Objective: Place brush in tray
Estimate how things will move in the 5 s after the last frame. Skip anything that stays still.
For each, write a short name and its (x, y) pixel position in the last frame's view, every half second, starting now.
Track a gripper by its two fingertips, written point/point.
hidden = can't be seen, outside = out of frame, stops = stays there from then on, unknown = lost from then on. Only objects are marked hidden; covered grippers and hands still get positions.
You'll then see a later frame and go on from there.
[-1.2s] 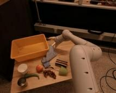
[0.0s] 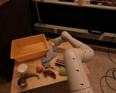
white brush with black bristles: (58, 46) (58, 46) (58, 46) (58, 46) (58, 46) (57, 46) (56, 46) (57, 45) (56, 42) (52, 39) (46, 36)
robot's right gripper: (49, 41)/(53, 50) (50, 41)/(53, 50) (51, 41)/(53, 50) (51, 42)/(53, 48) (52, 45)/(52, 46) (52, 45)/(52, 46) (53, 43)/(53, 44) (54, 39)/(55, 40) (57, 39)/(57, 40) (51, 35)/(51, 36) (44, 30)/(45, 31)

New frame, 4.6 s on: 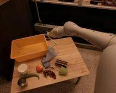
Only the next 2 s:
white brush with black bristles: (51, 38) (45, 35) (39, 33) (33, 35) (33, 38)
robot's right gripper: (50, 34)/(50, 35) (42, 29)/(43, 30) (38, 28)/(39, 29) (31, 28)/(36, 34) (30, 28)/(37, 37)

